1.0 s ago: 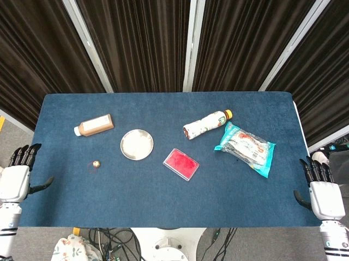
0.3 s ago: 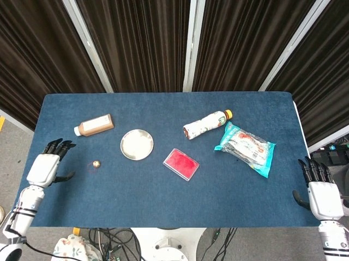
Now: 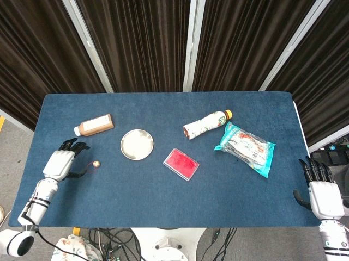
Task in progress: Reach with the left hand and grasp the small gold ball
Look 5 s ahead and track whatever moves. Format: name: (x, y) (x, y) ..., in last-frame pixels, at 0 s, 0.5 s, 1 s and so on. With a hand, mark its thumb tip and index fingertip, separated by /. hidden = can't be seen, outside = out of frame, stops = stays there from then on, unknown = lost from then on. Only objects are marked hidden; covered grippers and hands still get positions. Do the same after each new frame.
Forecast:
small gold ball: (97, 164) (97, 164) (97, 164) (96, 163) (96, 163) (96, 163) (96, 163) (94, 152) (83, 149) (89, 156) (92, 162)
left robot hand: (87, 170)/(89, 148) (94, 168)/(97, 153) (97, 168)/(99, 156) (96, 166)/(98, 160) (95, 164)/(97, 160) (94, 165)/(95, 161) (94, 165)/(95, 161) (92, 157)/(92, 152) (83, 152)/(83, 148) (88, 160)/(89, 156) (91, 166)/(92, 161)

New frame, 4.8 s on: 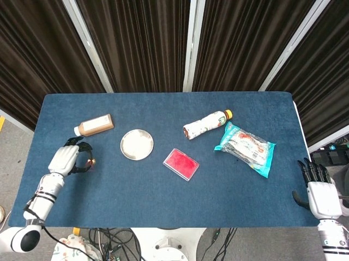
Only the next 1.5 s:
small gold ball: (92, 162) (92, 163) (98, 169) (98, 169)
left robot hand: (91, 165)/(92, 161) (92, 166)/(92, 162) (97, 171)/(97, 167) (99, 172)/(101, 158)

